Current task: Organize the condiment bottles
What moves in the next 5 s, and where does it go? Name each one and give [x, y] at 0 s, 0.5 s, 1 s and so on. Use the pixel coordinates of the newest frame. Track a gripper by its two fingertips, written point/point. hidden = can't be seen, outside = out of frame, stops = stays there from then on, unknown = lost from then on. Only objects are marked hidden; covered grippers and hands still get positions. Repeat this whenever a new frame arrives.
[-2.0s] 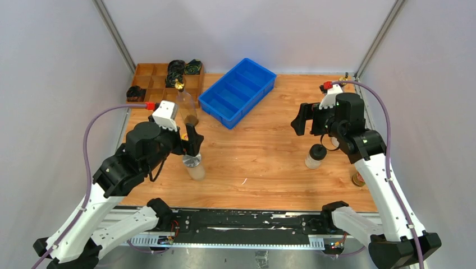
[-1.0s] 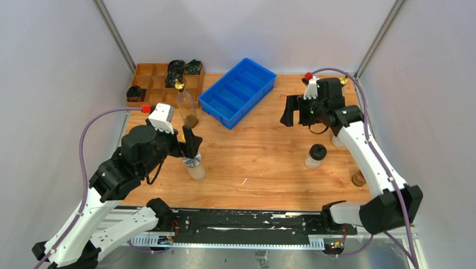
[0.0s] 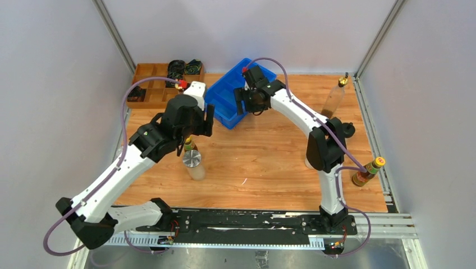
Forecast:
blue divided bin: [237, 92] [237, 92] [238, 97] [250, 116] [258, 124] stops
robot's left gripper: [195, 117]/[213, 121] [188, 115]/[213, 120] [183, 122]/[208, 127] [185, 124]/[210, 129] [185, 127]/[209, 131] [183, 129]/[208, 133] [182, 130]/[206, 134] [180, 126]/[204, 131] [185, 131]/[208, 135] [194, 124]/[217, 126] [203, 80]/[228, 84]
robot's right gripper: [238, 114]/[254, 111] [235, 109]/[251, 108] [246, 110]/[252, 110] [274, 125]/[276, 125] [281, 134]/[283, 134] [282, 138]/[284, 138] [280, 142]/[292, 141] [284, 119]/[307, 118] [295, 133]/[320, 131] [293, 132]/[318, 129] [303, 123]/[330, 119]

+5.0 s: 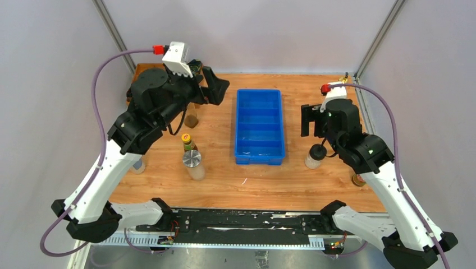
gold-spouted glass bottle with dark sauce: [334, 100] [332, 104] [332, 104] [332, 104] [331, 104] [329, 103] [317, 101] [296, 93] [292, 81] [275, 80] [271, 83]
robot's left gripper: [203, 76]/[228, 81] [189, 71]/[213, 73] [188, 90]/[211, 93] [193, 87]/[216, 89] [195, 90]/[217, 92] [194, 90]/[217, 92] [191, 92]/[214, 94] [189, 95]/[211, 96] [188, 97]/[211, 98] stops
robot's right gripper: [304, 120]/[331, 117] [310, 80]/[337, 80] [317, 103]/[342, 106] [332, 95]/[355, 100] [327, 90]/[346, 95] [330, 91]/[343, 94] [318, 91]/[331, 92] [291, 85]/[304, 83] [289, 69]/[303, 66] [266, 67]/[280, 64] [264, 75]/[277, 72]

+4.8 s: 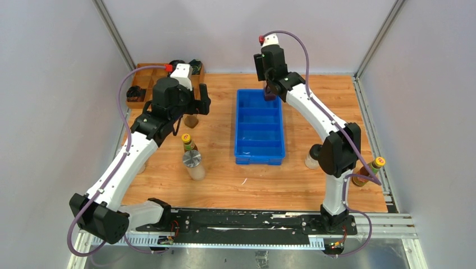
robot's left gripper: [187, 97]/[210, 100] [187, 99]/[210, 102] [187, 99]/[210, 102] [187, 100]/[210, 102] [187, 100]/[210, 103] [178, 100]/[202, 101] [164, 102]/[188, 100] [167, 99]/[189, 98] [175, 96]/[194, 96] [178, 98]/[192, 98] [183, 94]/[198, 93]
robot's right gripper: [263, 70]/[277, 67] [264, 86]/[277, 83] [265, 85]/[278, 84] [263, 85]/[278, 85] [260, 82]/[282, 82] [283, 85]/[309, 86] [287, 92]/[314, 93] [288, 95]/[314, 95] [284, 98]/[310, 98] [283, 102]/[309, 101] [284, 104]/[309, 103]

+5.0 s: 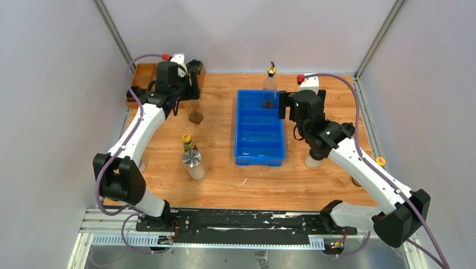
gold-spouted glass bottle with brown sauce: [191, 103] [223, 72] [247, 85] [250, 86] stops
robot's left gripper: [185, 91]/[200, 90] [216, 57]/[233, 58] [239, 71]/[255, 70] [240, 77]/[255, 74] [242, 84]/[257, 82] [240, 85]/[259, 82] [240, 85]/[261, 82] [231, 98]/[254, 99] [204, 137]/[226, 142] [194, 147]/[215, 151] [193, 152]/[214, 156]
robot's right gripper: [284, 104]/[309, 103] [295, 103]/[321, 103] [302, 111]/[329, 111] [301, 119]/[327, 118] [298, 123]/[324, 122] [297, 124]/[323, 122] [295, 124]/[321, 122] [297, 125]/[322, 124] [297, 147]/[321, 146] [304, 149]/[329, 149] [310, 151]/[336, 150]

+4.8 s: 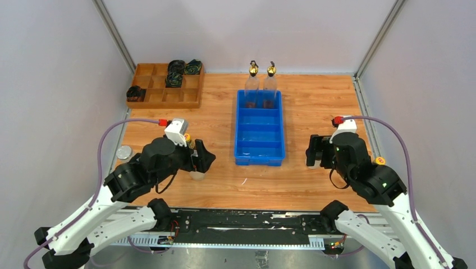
clear shaker with black cap: hidden hidden [343, 135] [343, 135] [343, 135] [343, 133] [342, 131] [325, 110] [296, 104] [272, 118] [258, 135]
robot's left gripper: [194, 151]/[215, 155] [192, 144]/[215, 148] [212, 127]/[234, 131] [214, 131]/[235, 137] [216, 135]/[235, 142] [215, 135]/[234, 143] [209, 140]/[229, 147] [209, 140]/[229, 147] [208, 141]/[228, 147] stops
robot's right gripper: [307, 150]/[333, 150] [312, 147]/[339, 146] [329, 126]/[354, 132] [336, 129]/[359, 137] [334, 129]/[356, 137] [341, 131]/[356, 137] [340, 127]/[354, 133] [322, 105]/[338, 107] [281, 97]/[295, 94] [265, 111]/[278, 108] [247, 111]/[257, 108]

